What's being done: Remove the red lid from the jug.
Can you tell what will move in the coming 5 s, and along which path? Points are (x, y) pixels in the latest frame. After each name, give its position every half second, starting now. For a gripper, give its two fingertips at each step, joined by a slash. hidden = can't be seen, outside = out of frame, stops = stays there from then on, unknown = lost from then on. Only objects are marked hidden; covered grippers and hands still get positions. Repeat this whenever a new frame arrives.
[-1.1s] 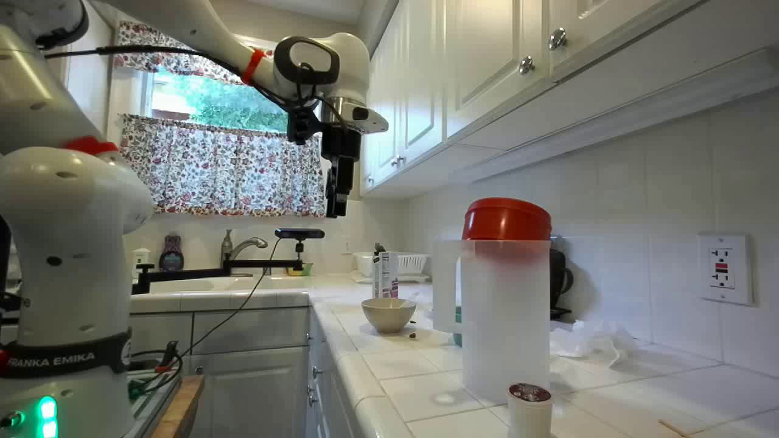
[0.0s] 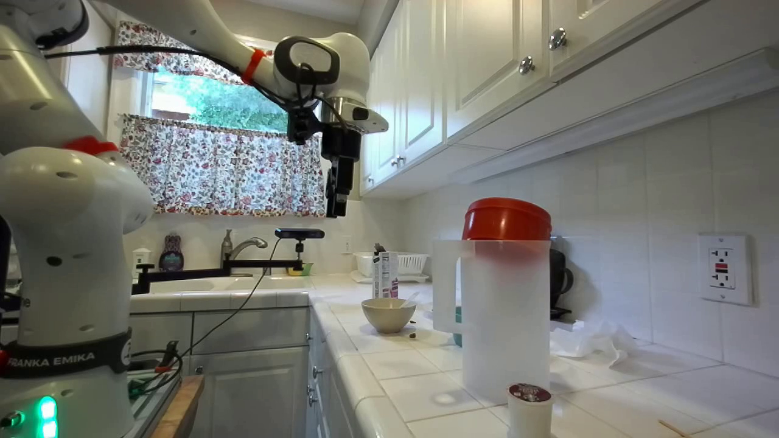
gripper: (340, 216)/(333, 218) (388, 189)/(384, 187) (450, 150)/(447, 160) (471, 132)/(476, 151) (484, 156)/(494, 165) (484, 181)/(496, 185) (489, 197)/(501, 199) (498, 188)/(505, 193) (506, 180)/(510, 190) (504, 201)/(507, 208) (504, 213)/(506, 217)

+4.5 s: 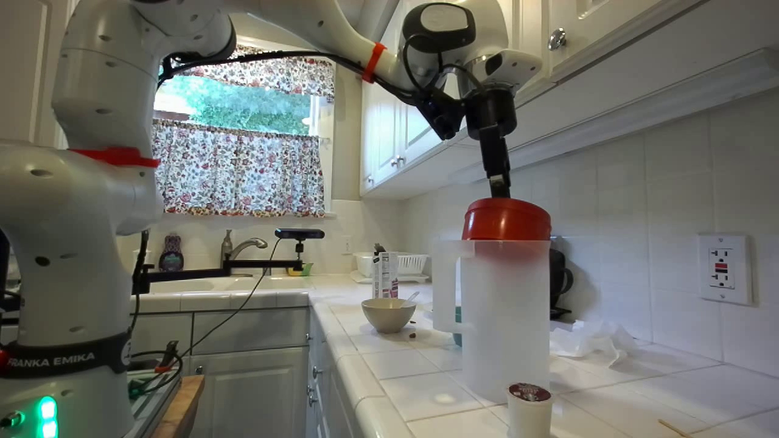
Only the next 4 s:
red plastic lid: (506, 227) (507, 221) (507, 215) (504, 200) (475, 240) (434, 313) (369, 334) (371, 346) (370, 346)
gripper: (503, 202)/(507, 210) (504, 213)/(506, 217) (504, 211)/(506, 215) (502, 177)/(503, 181) (472, 171)/(473, 172) (431, 195)/(431, 193) (422, 205)/(422, 202) stops

